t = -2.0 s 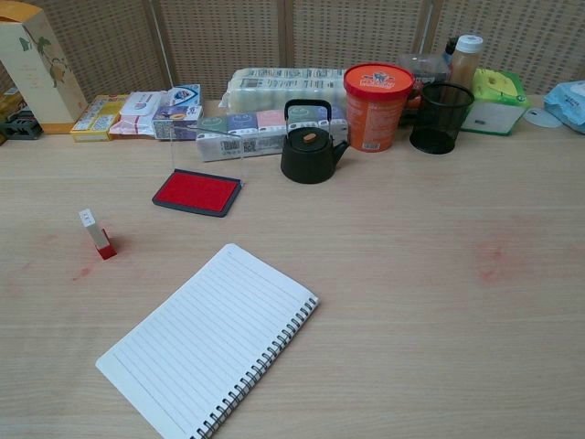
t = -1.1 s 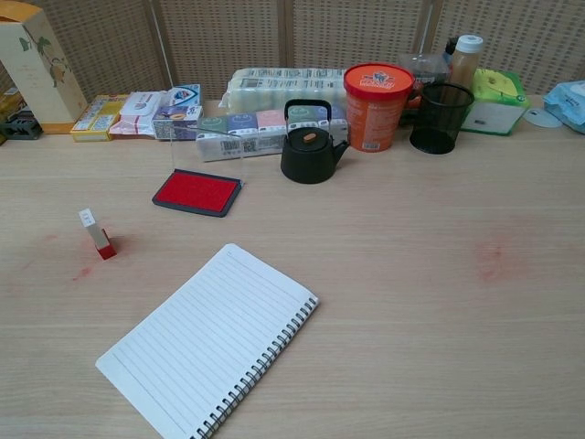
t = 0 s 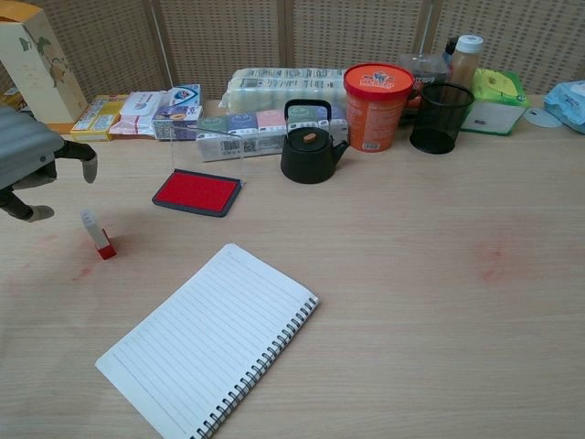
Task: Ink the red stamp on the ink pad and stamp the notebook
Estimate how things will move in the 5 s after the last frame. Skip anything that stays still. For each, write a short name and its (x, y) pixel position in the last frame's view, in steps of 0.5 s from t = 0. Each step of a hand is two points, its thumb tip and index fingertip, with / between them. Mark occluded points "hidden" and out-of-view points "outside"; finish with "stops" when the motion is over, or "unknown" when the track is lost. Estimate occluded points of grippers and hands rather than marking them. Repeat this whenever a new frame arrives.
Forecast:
red and white stamp: (98, 235) (98, 235) (98, 235) (98, 235) (97, 234) (100, 224) (123, 180) (168, 173) (184, 178) stops
left robot hand: (52, 212)/(90, 181) (65, 221)/(103, 197) (73, 224)/(103, 209) (79, 223)/(99, 216) (83, 220)/(99, 219) (85, 210)/(101, 209) (105, 168)/(120, 165) (154, 162)/(167, 158) (172, 166)/(184, 164) (174, 169)/(187, 168) (176, 168)/(190, 169)

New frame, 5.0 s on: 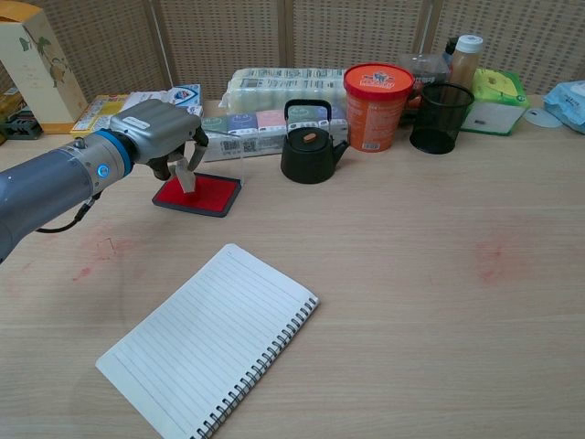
red and white stamp: (186, 180) (185, 180) (186, 175) (194, 177) (210, 216) (221, 250) (224, 257) (224, 258) (225, 253) (218, 228) (197, 232)
left robot hand: (176, 168)/(190, 169) (175, 169)/(187, 170) (174, 164)/(187, 163) (179, 163)/(196, 164) (196, 199)/(216, 202) (209, 236)/(229, 240) (213, 244)/(232, 249) (213, 246)/(233, 252) (213, 241)/(234, 246) (203, 214)/(226, 217) (182, 218)/(205, 222)

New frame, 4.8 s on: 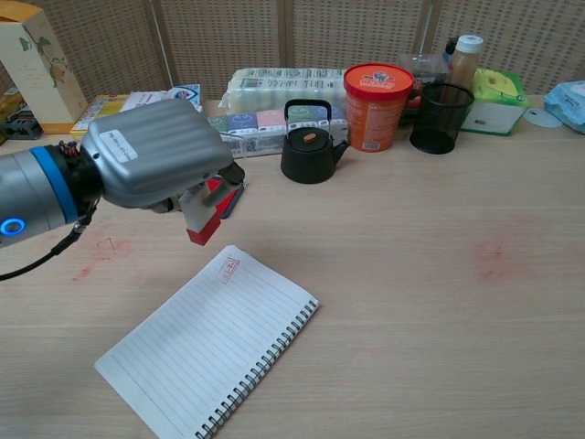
red and white stamp: (199, 214) (194, 260) (193, 282) (194, 288) (195, 289) (194, 289) (186, 250) (144, 263) (135, 305) (136, 324) (140, 328)
left robot hand: (183, 200)/(207, 203) (181, 244)/(202, 251) (182, 267)/(202, 276) (184, 275)/(204, 284) (184, 275)/(204, 284) (182, 277)/(202, 286) (172, 236)/(194, 240) (124, 248)/(150, 252) (118, 289)/(140, 295) (121, 308)/(142, 315) (126, 314)/(147, 321)

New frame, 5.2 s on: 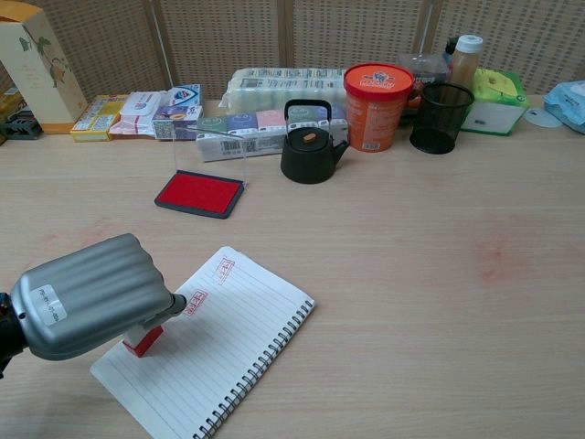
red and white stamp: (141, 330) (141, 331) (136, 293) (116, 226) (86, 199) (90, 209) (91, 213) (96, 222) (100, 228) (105, 238) (106, 242)
left robot hand: (127, 317)/(147, 325) (127, 317)/(147, 325) (118, 279)/(141, 284) (92, 213)/(120, 213) (65, 191)/(89, 187) (71, 198)/(93, 197) (76, 201)/(96, 200) (81, 209)/(100, 208) (85, 215)/(103, 212) (80, 219)/(100, 206) (57, 200)/(93, 170)

